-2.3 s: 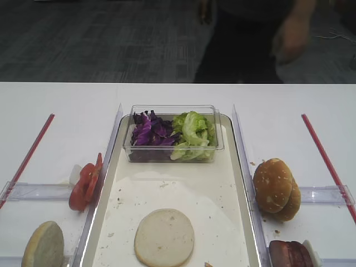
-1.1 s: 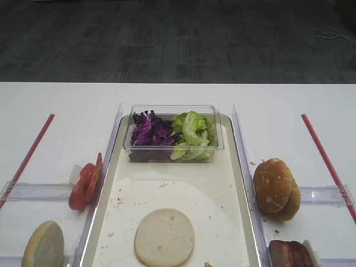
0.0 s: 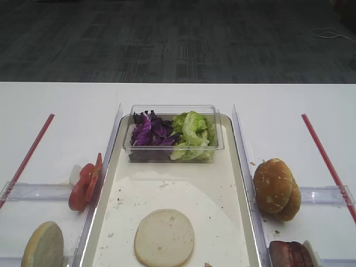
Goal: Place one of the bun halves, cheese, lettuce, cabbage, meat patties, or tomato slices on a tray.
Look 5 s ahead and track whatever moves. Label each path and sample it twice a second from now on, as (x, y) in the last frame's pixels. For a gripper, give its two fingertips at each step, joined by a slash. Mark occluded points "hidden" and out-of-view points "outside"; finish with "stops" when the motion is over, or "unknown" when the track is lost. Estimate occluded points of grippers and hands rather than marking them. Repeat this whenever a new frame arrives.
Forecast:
robot's right gripper: outside outside outside outside (331, 120)/(355, 119) (311, 98)/(333, 97) (299, 96)/(319, 96) (293, 94)/(313, 95) (258, 100)/(276, 99) (225, 109)/(243, 106) (208, 114)/(226, 110)

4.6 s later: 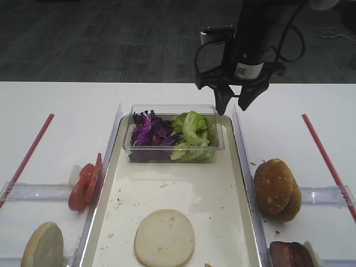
green lettuce leaf: (191, 128) (191, 128) (191, 128) (191, 129) (191, 131) (192, 130) (193, 125) (192, 115) (194, 117) (201, 137) (203, 161)
robot's right gripper: (222, 111)/(240, 107) (206, 114)/(224, 111) (180, 114)/(198, 111) (183, 131)/(199, 128) (185, 134)/(197, 132) (192, 133)/(193, 133) (192, 123)/(193, 123) (189, 107)/(190, 107) (185, 105)/(186, 105) (204, 126)/(205, 126) (195, 154)/(196, 154)

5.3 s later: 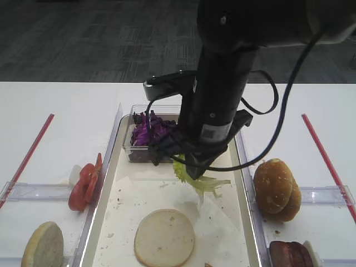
green lettuce leaf: (198, 178) (200, 200) (197, 212) (175, 229) (169, 240) (168, 239) (168, 238) (167, 236) (167, 235) (165, 231) (164, 230)
robot's right gripper: (191, 174)/(192, 174) (193, 196)/(193, 196) (191, 204)/(192, 204) (162, 220)/(163, 220) (157, 234)/(157, 233) (156, 236)/(157, 236) (156, 240)/(159, 237) (148, 245)/(168, 224) (148, 241)/(170, 220) (136, 214)/(159, 193) (146, 197)/(169, 179)

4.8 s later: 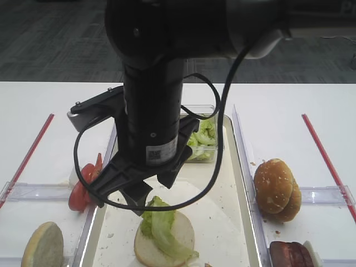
robot's right gripper: (136, 209)/(159, 189) (187, 158)/(209, 149) (256, 123)/(278, 120) (315, 111)/(339, 112) (328, 110)/(353, 112) (342, 125)/outside outside outside outside outside outside

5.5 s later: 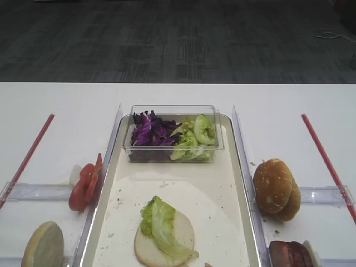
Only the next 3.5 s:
robot's right gripper: outside outside/(219, 51) outside stops

